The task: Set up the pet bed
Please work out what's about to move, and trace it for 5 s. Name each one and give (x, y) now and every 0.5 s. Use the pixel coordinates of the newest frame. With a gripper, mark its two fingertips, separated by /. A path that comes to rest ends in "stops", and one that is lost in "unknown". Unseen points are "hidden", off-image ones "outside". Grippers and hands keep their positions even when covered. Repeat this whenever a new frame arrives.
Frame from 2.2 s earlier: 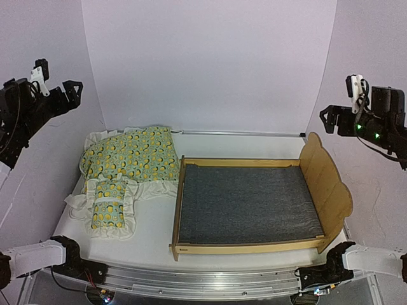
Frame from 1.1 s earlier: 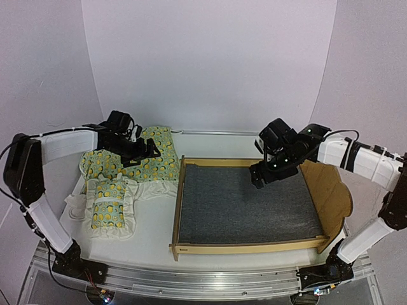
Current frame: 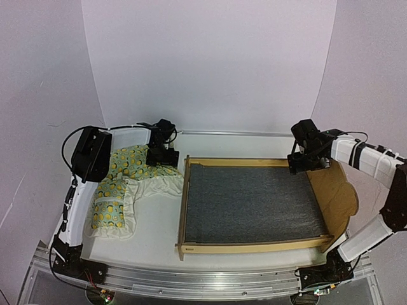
large lemon-print ruffled cushion: (130, 166) (126, 160) (135, 149) (137, 147) (166, 141) (203, 134) (220, 131) (221, 130) (223, 127) (223, 127) (237, 142)
small lemon-print ruffled pillow: (109, 206) (111, 205) (119, 207) (121, 209) (130, 211) (143, 214) (148, 215) stops
robot's left gripper: (156, 166)/(175, 167) (153, 149)/(154, 149) (151, 120)/(152, 119) (156, 126)/(157, 126) (145, 121)/(161, 118) (130, 153)/(151, 147) (166, 173)/(177, 168) (172, 187)/(181, 183) (171, 163)/(171, 163) (168, 90)/(168, 90) (175, 135)/(175, 135)
robot's right gripper: (295, 167)/(319, 163) (264, 159)/(287, 153) (188, 141)/(206, 142) (158, 136)/(170, 140) (172, 126)/(172, 126) (238, 86)/(238, 86) (237, 78)/(237, 79) (237, 79)/(237, 79) (250, 77)/(250, 77) (285, 89)/(285, 90) (319, 123)/(319, 123)

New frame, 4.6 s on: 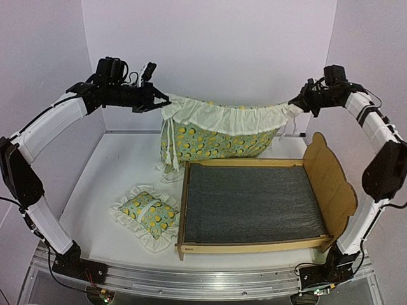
large lemon-print ruffled cushion: (222, 130) (243, 147) (247, 170) (248, 189) (248, 196) (248, 199) (247, 202) (247, 203) (246, 200) (238, 182) (226, 172)
small lemon-print ruffled pillow: (148, 215) (148, 215) (148, 215) (148, 215) (148, 215) (148, 215) (148, 215) (148, 215) (147, 214) (139, 203) (135, 199)
wooden pet bed frame: (263, 202) (263, 202) (263, 202) (263, 202) (263, 202) (263, 202) (263, 202) (263, 202) (261, 200) (253, 182) (239, 172)
robot's left gripper: (171, 102)/(171, 102) (175, 139)/(176, 139) (169, 186)/(169, 186) (170, 221)/(170, 221) (172, 231)/(172, 231) (170, 236)/(170, 236) (166, 240)/(168, 239) (152, 229)/(170, 224) (161, 195)/(182, 188) (168, 185)/(186, 175) (141, 162)/(158, 151)
robot's right gripper: (290, 103)/(290, 103) (323, 131)/(323, 131) (330, 179)/(330, 179) (337, 211)/(337, 211) (338, 220)/(338, 220) (337, 221)/(337, 222) (337, 218)/(341, 222) (342, 177)/(363, 189) (329, 169)/(340, 170) (320, 154)/(322, 155) (295, 130)/(297, 130)

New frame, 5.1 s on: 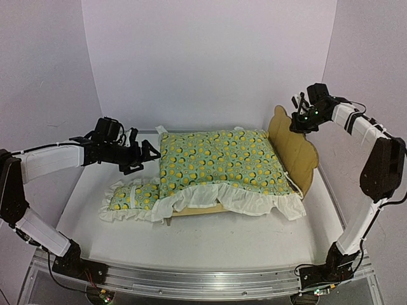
large lemon-print ruffled cushion: (225, 171) (221, 173) (221, 173) (220, 173) (217, 173) (215, 173) (214, 173) (213, 173) stops
robot's left gripper: (144, 167)/(161, 156) (154, 178)/(167, 170) (146, 182)/(164, 176) (170, 159)/(192, 161) (206, 152)/(227, 162) (234, 169)/(250, 184) (253, 170)/(268, 184) (258, 174)/(263, 178) (249, 167)/(249, 167) stops
robot's right gripper: (290, 129)/(292, 129) (289, 127)/(305, 125) (277, 183)/(289, 178) (293, 201)/(314, 201) (292, 205)/(299, 205) (275, 184)/(275, 184) (268, 174)/(268, 174) (266, 173)/(266, 173) (272, 172)/(281, 170) (265, 181)/(274, 179) (264, 185)/(271, 182)

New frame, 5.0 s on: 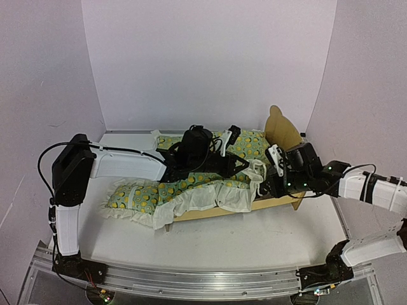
robot's left gripper: (247, 165)/(248, 165) (247, 159)/(247, 159) (248, 160)/(249, 160) (250, 159)/(250, 159) (250, 162)/(250, 162) (248, 163)/(248, 163) (246, 161)/(246, 161) (246, 161)/(246, 161) (248, 162)/(249, 162) (257, 177)/(257, 177) (261, 180)/(261, 180)
robot's right gripper: (264, 185)/(270, 182) (264, 179)/(264, 179) (281, 164)/(281, 164) (288, 175)/(288, 175) (282, 184)/(282, 184) (274, 187)/(281, 186) (260, 194)/(267, 192) (253, 193)/(259, 192) (262, 186)/(262, 186) (293, 213)/(294, 213) (291, 199)/(300, 197)

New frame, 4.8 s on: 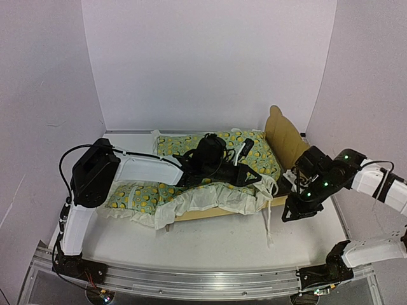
large lemon-print ruffled cushion: (214, 173) (215, 173) (214, 173) (209, 170) (206, 165) (206, 162) (208, 160) stops
small lemon-print ruffled pillow: (132, 200) (132, 200) (130, 199) (123, 195) (120, 191) stops
wooden pet bed frame: (235, 172) (235, 172) (232, 172) (224, 169) (220, 165) (221, 163) (223, 162) stops
robot's left gripper: (260, 179)/(260, 179) (264, 181)/(264, 181) (271, 180)/(271, 180) (245, 179)/(261, 187) (232, 211)/(240, 228) (242, 211)/(250, 219) (248, 203)/(255, 208) (263, 212)/(263, 213) (267, 224)/(267, 224) (266, 224)/(266, 224) (260, 219)/(260, 219)
robot's right gripper: (284, 219)/(291, 218) (299, 168)/(320, 164) (292, 161)/(305, 160) (291, 160)/(293, 160) (288, 154)/(290, 154) (290, 153)/(292, 153) (291, 153)/(293, 153) (291, 153)/(293, 154) (288, 156)/(290, 156) (291, 152)/(304, 153) (275, 208)/(286, 207)

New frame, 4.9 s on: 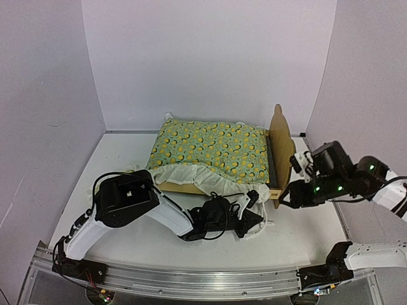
robot's left gripper: (261, 219)/(261, 219) (254, 220)/(254, 221) (253, 220)/(254, 220) (253, 219)/(254, 219) (257, 223)/(257, 224) (256, 224)/(257, 224) (257, 225)/(257, 225) (257, 224)/(257, 224) (262, 213)/(262, 213) (258, 218)/(258, 218) (246, 224)/(246, 224)
robot's right gripper: (280, 200)/(290, 199) (265, 225)/(274, 225) (256, 230)/(265, 230) (269, 218)/(269, 218) (258, 199)/(258, 199) (252, 191)/(252, 191) (252, 203)/(255, 203) (261, 209)/(271, 207) (268, 209)/(276, 208) (266, 209)/(272, 208) (261, 234)/(269, 232)

